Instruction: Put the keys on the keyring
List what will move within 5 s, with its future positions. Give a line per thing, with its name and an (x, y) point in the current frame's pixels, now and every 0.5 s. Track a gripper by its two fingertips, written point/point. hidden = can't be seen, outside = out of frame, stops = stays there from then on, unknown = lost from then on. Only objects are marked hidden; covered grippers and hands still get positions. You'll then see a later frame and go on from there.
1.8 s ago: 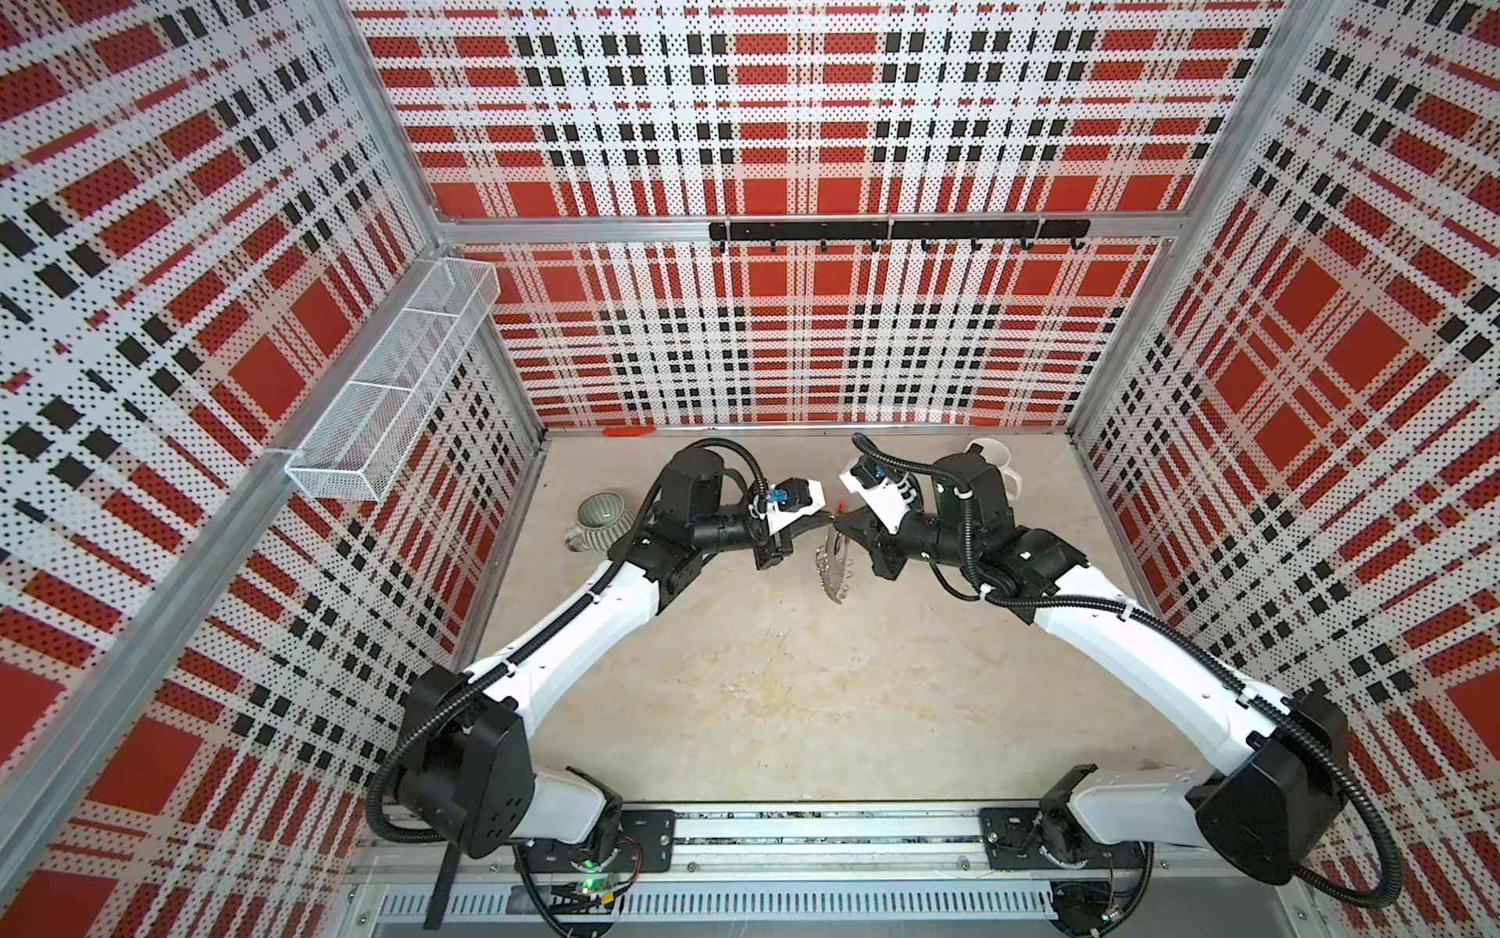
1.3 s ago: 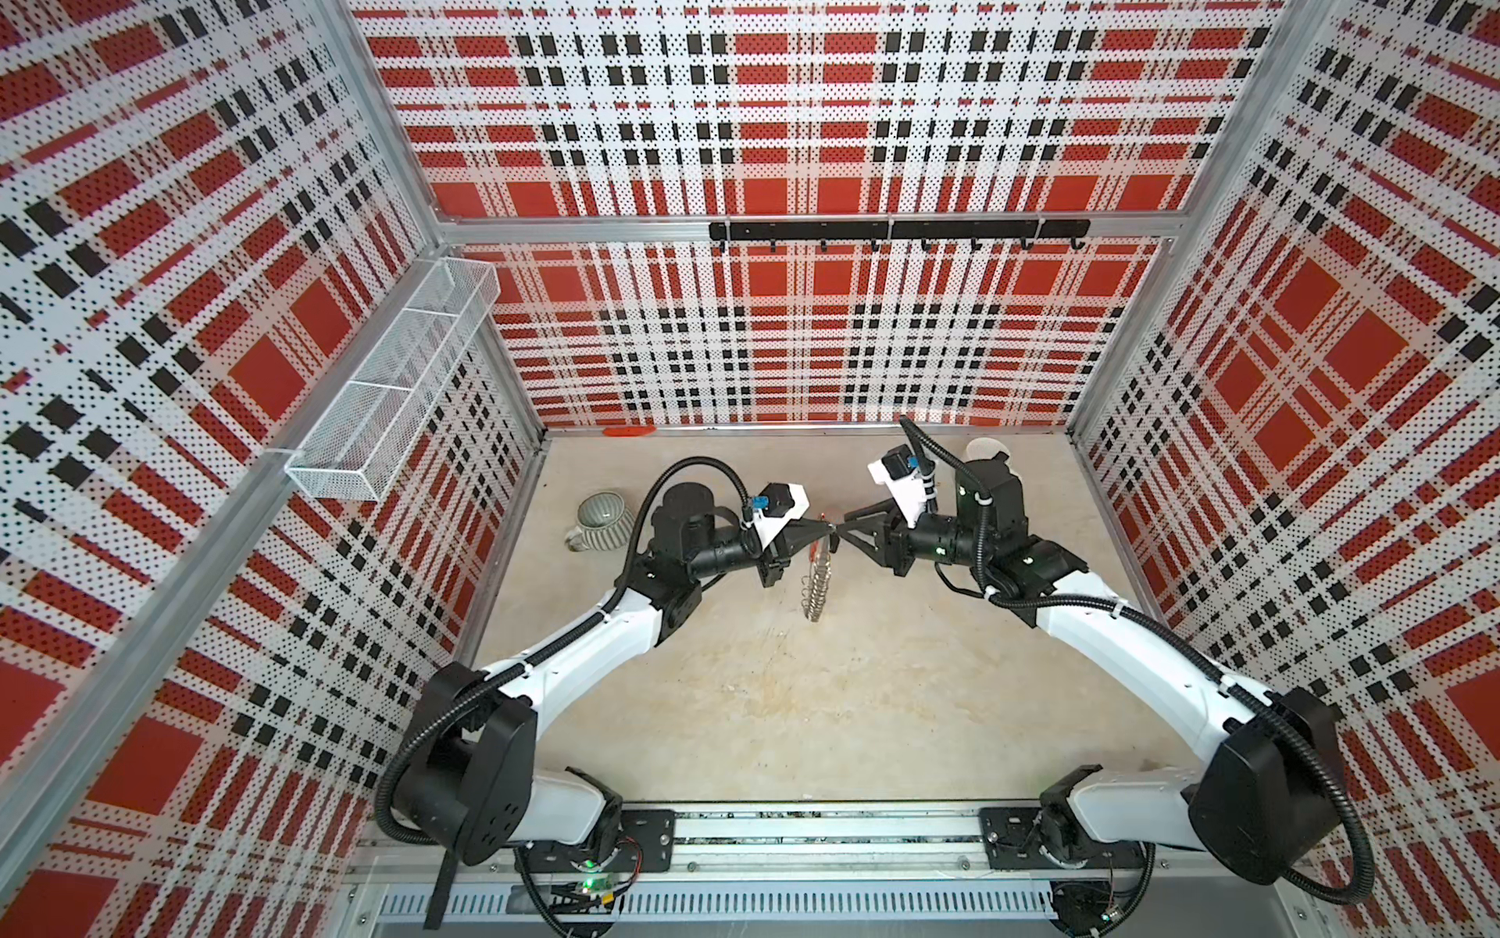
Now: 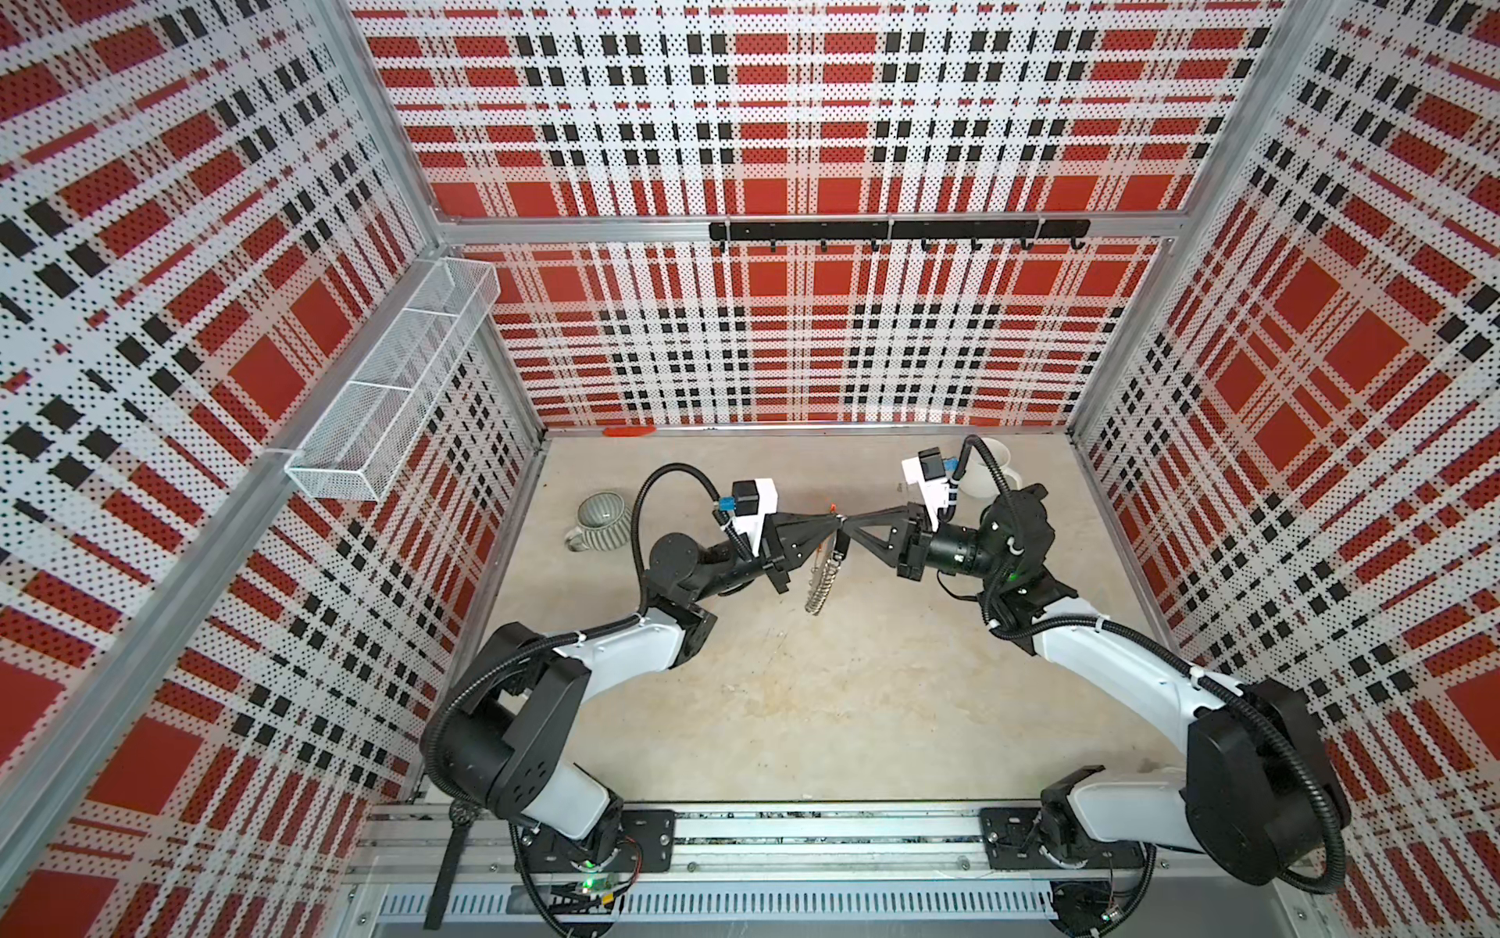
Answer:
metal keyring plate with red handle: (827, 563) (831, 563) (848, 563) (841, 558) (846, 560) (870, 563) (862, 560) (862, 560) (867, 558) stops
robot's left gripper: (837, 519)/(837, 521) (837, 517)/(837, 518) (848, 518)/(848, 519) (853, 514)/(853, 515) (841, 514)/(845, 527) (861, 501)/(864, 517) (858, 524)/(860, 542) (861, 531)/(861, 537) (860, 533)/(860, 535) (865, 526)/(865, 527) (866, 523)/(866, 524)
robot's right gripper: (845, 525)/(846, 524) (846, 525)/(847, 521) (863, 517)/(875, 503) (858, 516)/(861, 510) (866, 516)/(867, 514) (869, 532)/(870, 530) (864, 537)/(866, 535) (863, 539)/(864, 537) (862, 539)/(864, 538) (864, 536)/(874, 524) (883, 530)/(891, 517)

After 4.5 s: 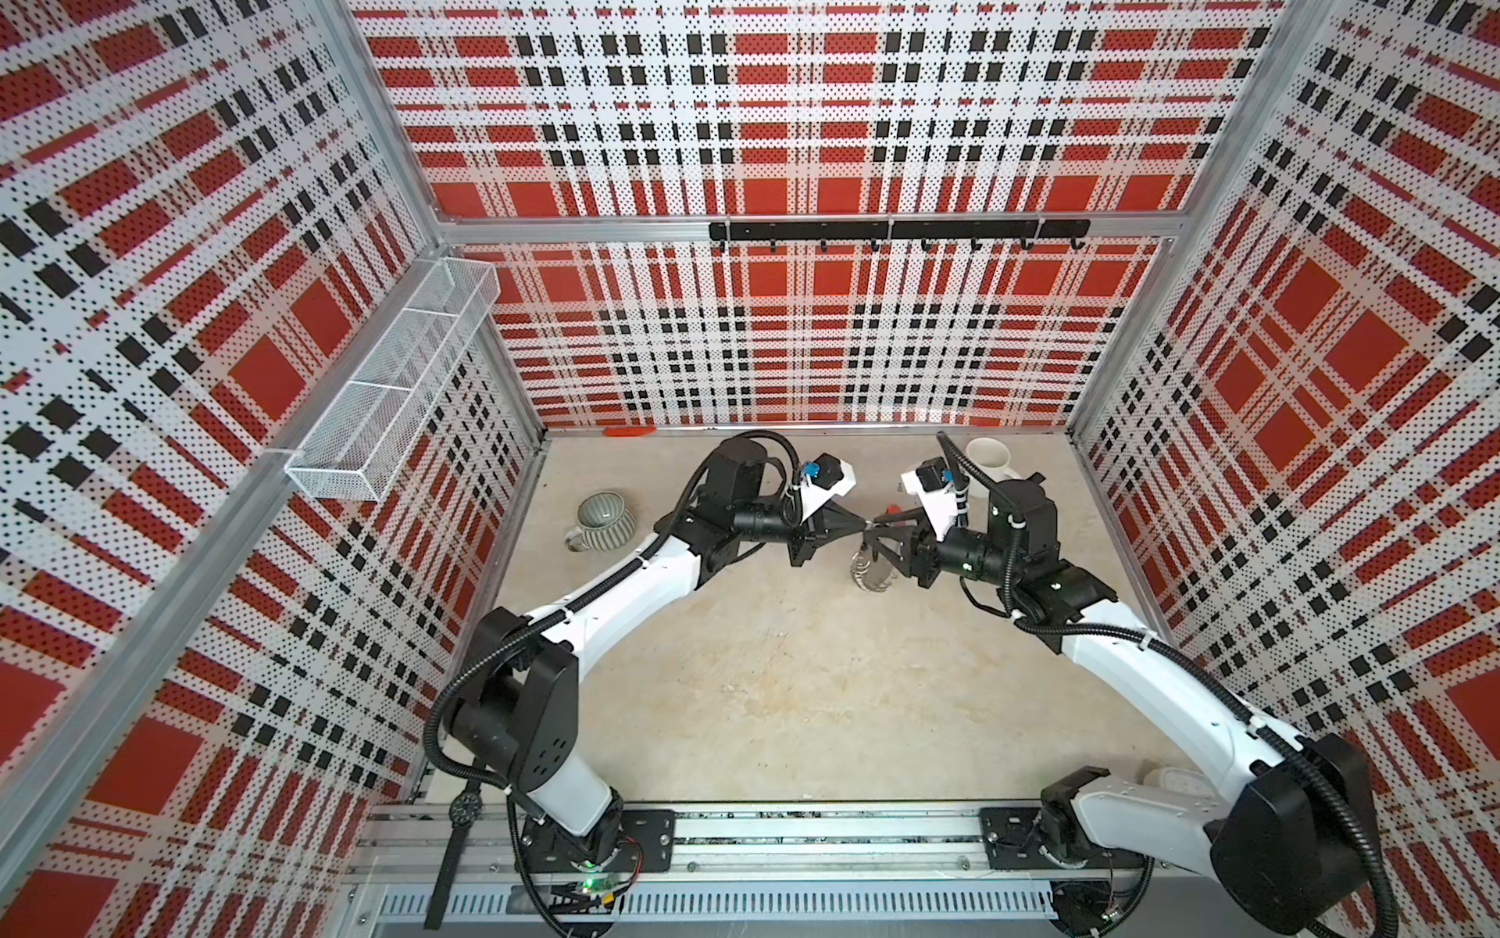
metal keyring plate with red handle: (877, 553) (873, 553) (860, 558) (857, 560) (865, 560) (853, 558) (841, 567) (851, 569) stops
robot's left gripper: (865, 526)/(865, 527) (866, 523)/(866, 524) (868, 516)/(868, 517) (868, 518)/(869, 519) (869, 517)/(869, 518) (868, 517)/(868, 518) (880, 514)/(880, 515) (861, 505)/(864, 511) (852, 540)/(862, 556) (856, 543)/(864, 558) (855, 522)/(866, 539)

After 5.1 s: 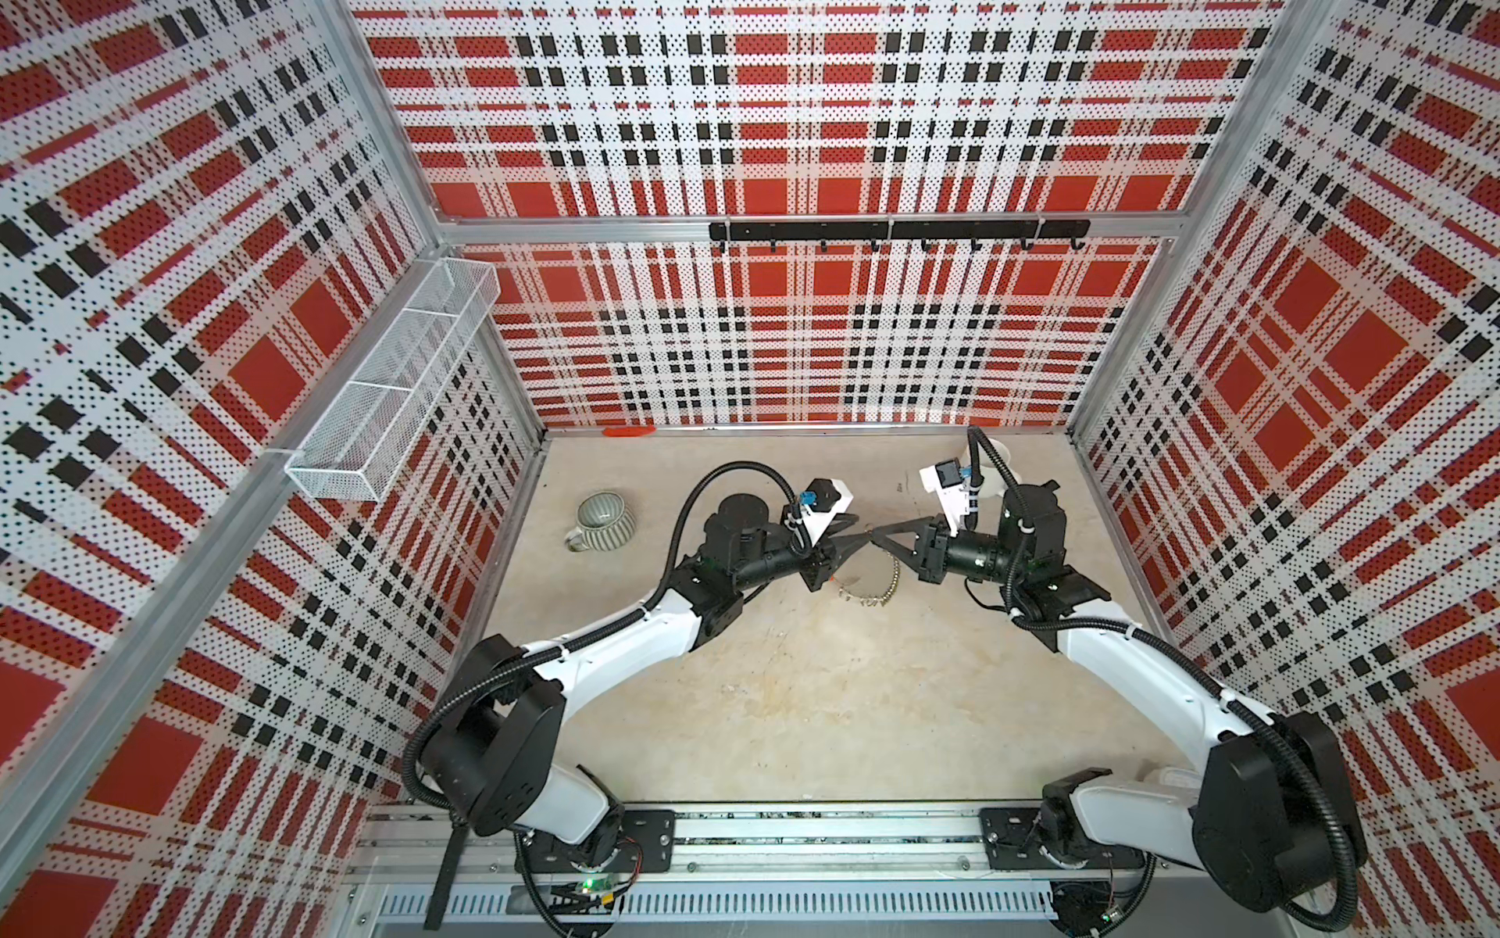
robot's left gripper: (858, 520)/(870, 539) (859, 526)/(871, 545) (866, 547)/(878, 566) (865, 543)/(876, 559) (868, 534)/(879, 549) (869, 527)/(880, 542) (872, 530)/(877, 536) (872, 539)/(873, 540) (871, 547)/(872, 549) (866, 534)/(867, 535) (850, 531)/(851, 532)

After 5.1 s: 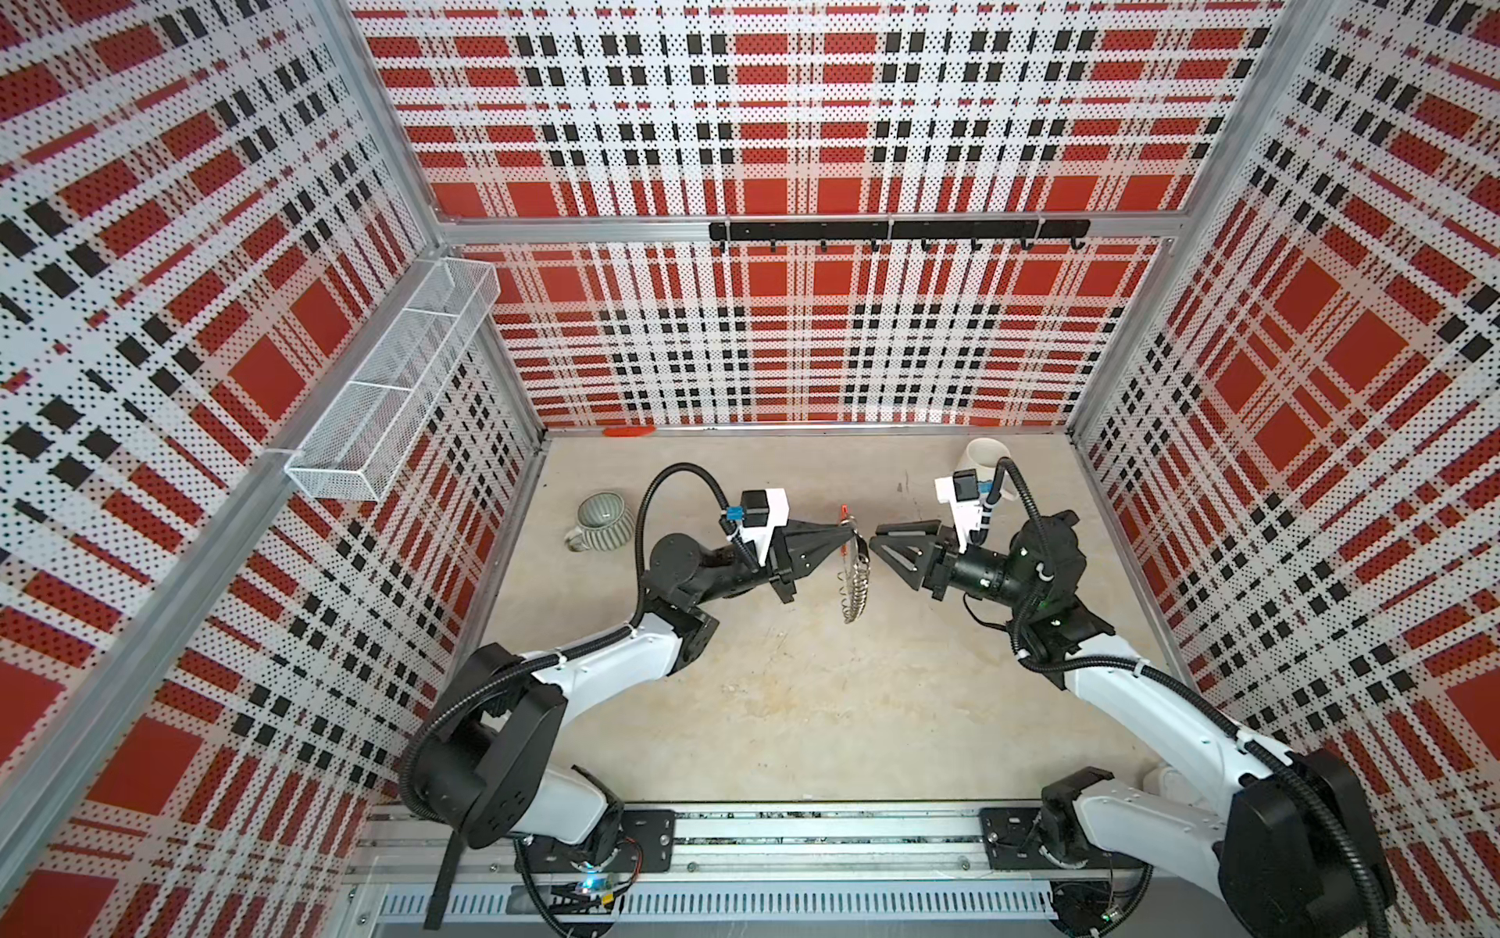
metal keyring plate with red handle: (853, 567) (847, 565) (842, 565) (841, 563) (845, 564) (846, 569) (855, 567) (862, 589) (851, 610) stops
robot's left gripper: (848, 529)/(849, 531) (836, 528)/(836, 530) (836, 528)/(836, 529) (838, 527)/(838, 528) (840, 530)/(841, 531) (848, 532)/(849, 534) (875, 536)/(876, 538) (875, 543)/(876, 544) (819, 523)/(864, 558) (736, 510)/(790, 525) (724, 511)/(780, 520)
robot's right gripper: (870, 543)/(877, 532) (867, 543)/(870, 528) (843, 556)/(844, 539) (851, 555)/(856, 535) (847, 544)/(850, 532) (859, 532)/(861, 530) (939, 540)/(967, 540) (953, 562)/(983, 568) (961, 538)/(996, 545) (963, 536)/(961, 536) (972, 519)/(1000, 520)

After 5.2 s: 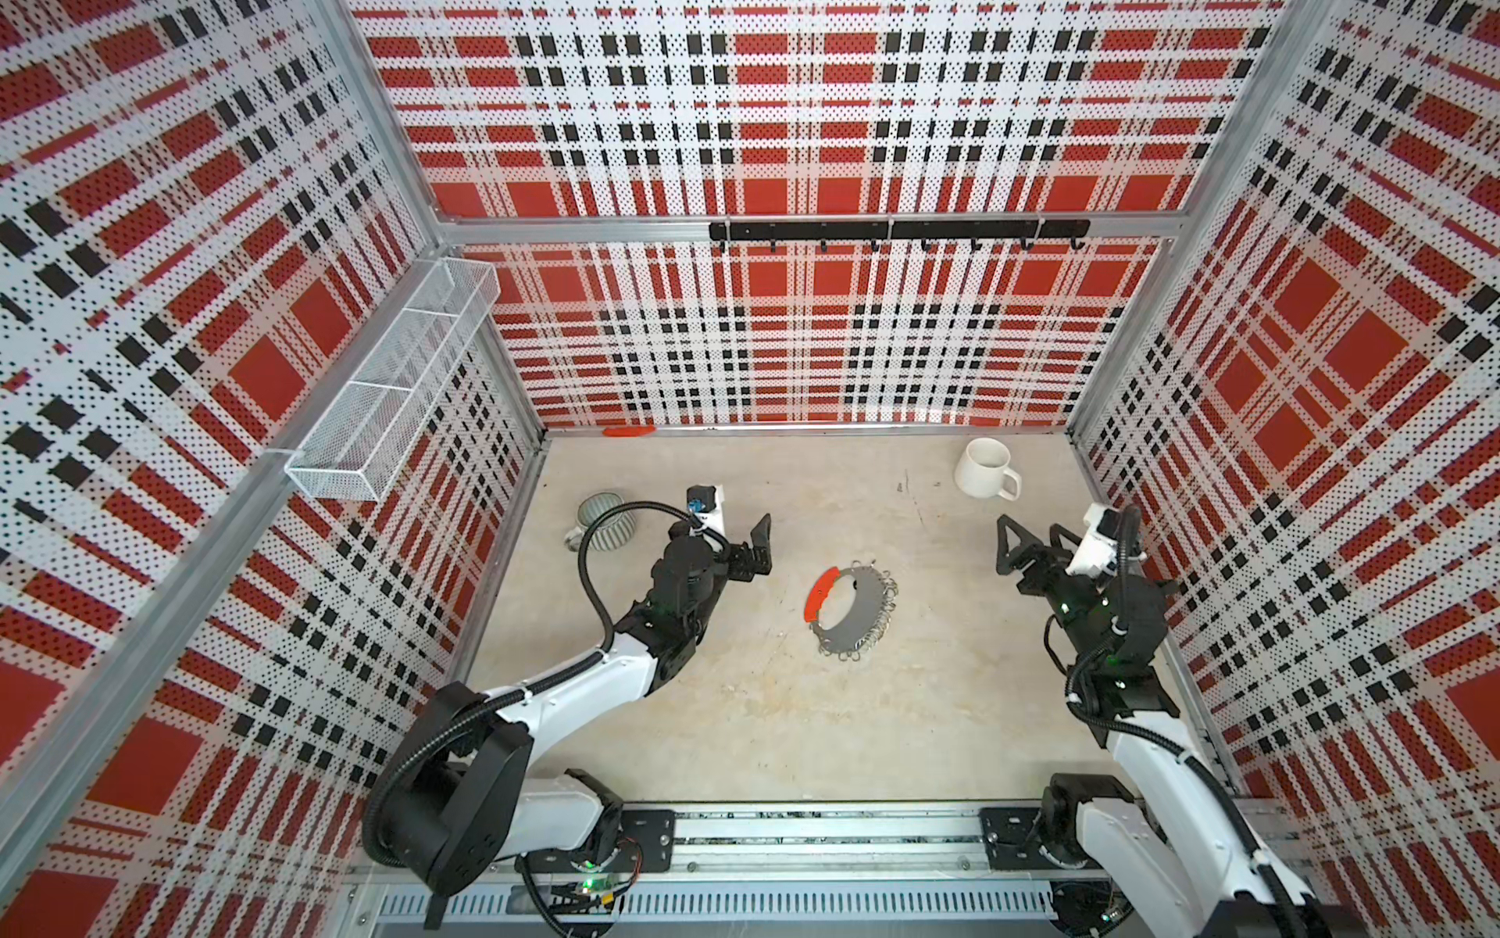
robot's left gripper: (709, 513)/(766, 518) (703, 511)/(761, 515) (703, 511)/(761, 515) (681, 512)/(739, 503) (618, 540)/(658, 504) (608, 539)/(655, 506) (583, 566)/(645, 553) (566, 568)/(628, 553) stops
robot's right gripper: (1002, 518)/(1051, 528) (1001, 535)/(1053, 546) (997, 536)/(1048, 546) (1002, 535)/(1053, 546) (1005, 536)/(1054, 549) (1003, 537)/(1053, 549) (1005, 541)/(1056, 554) (1008, 547)/(1059, 562) (1011, 550)/(1065, 566) (1014, 569)/(1072, 584) (990, 544)/(1050, 552)

